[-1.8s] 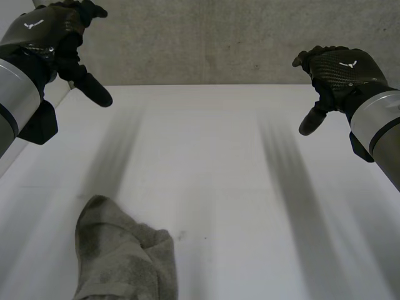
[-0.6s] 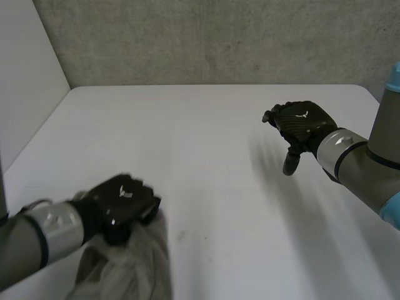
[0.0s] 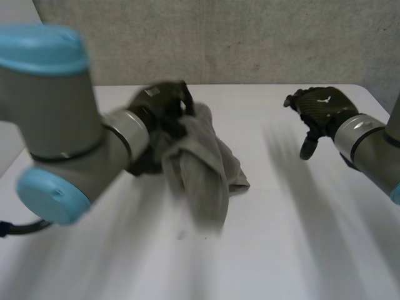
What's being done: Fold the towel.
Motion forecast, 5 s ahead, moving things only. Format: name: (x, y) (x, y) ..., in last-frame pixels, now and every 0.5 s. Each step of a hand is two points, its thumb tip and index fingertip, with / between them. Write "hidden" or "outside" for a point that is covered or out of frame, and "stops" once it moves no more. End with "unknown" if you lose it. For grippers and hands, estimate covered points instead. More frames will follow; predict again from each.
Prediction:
gray towel: (199, 163) (234, 208) (234, 207) (234, 206) (233, 206) (224, 151) (221, 166) (218, 182) stops
left hand: (181, 134)/(191, 113) (255, 242)/(274, 191) (230, 222)/(248, 182) (205, 202)/(221, 174) (179, 181)/(195, 165) (159, 147)/(172, 126) (170, 173)/(183, 139) (174, 182)/(188, 133) (148, 192)/(159, 139) (148, 204)/(154, 159) (151, 200)/(156, 169)
right hand: (304, 157)/(286, 104) (319, 158)/(304, 107) (306, 176)/(294, 137) (294, 195)/(285, 166) (281, 213)/(275, 195) (298, 114)/(289, 99) (301, 112)/(290, 90) (288, 154)/(275, 115) (277, 186)/(258, 138) (260, 190)/(246, 155) (260, 180)/(253, 159)

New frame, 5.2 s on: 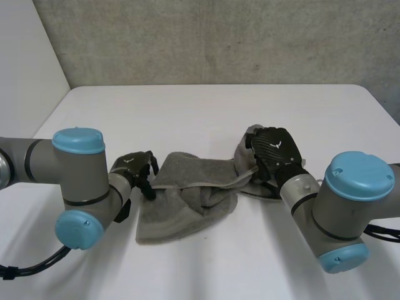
gray towel: (217, 184) (229, 130) (234, 82) (212, 58) (206, 81) (200, 148) (199, 159) stops
left hand: (152, 197)/(156, 173) (128, 114)/(135, 94) (109, 47)/(118, 30) outside (112, 88)/(119, 76) (118, 185)/(129, 171) (122, 201)/(136, 174) (113, 201)/(124, 177) (103, 201)/(113, 180) (95, 202)/(105, 181) (94, 207)/(106, 175)
right hand: (261, 177)/(255, 160) outside outside outside (294, 73)/(283, 59) (298, 184)/(286, 171) (314, 188)/(301, 172) stops

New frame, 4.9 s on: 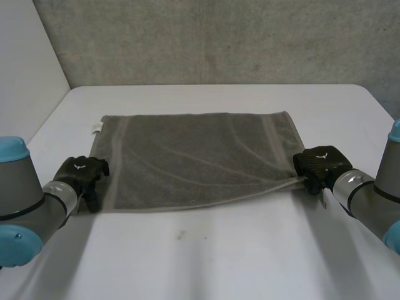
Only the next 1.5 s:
left hand: (94, 209)/(107, 174) (94, 196)/(103, 179) (89, 192)/(98, 176) (76, 187)/(85, 172)
right hand: (312, 190)/(299, 174) (312, 190)/(299, 174) (313, 191)/(301, 174) (317, 197)/(307, 171)

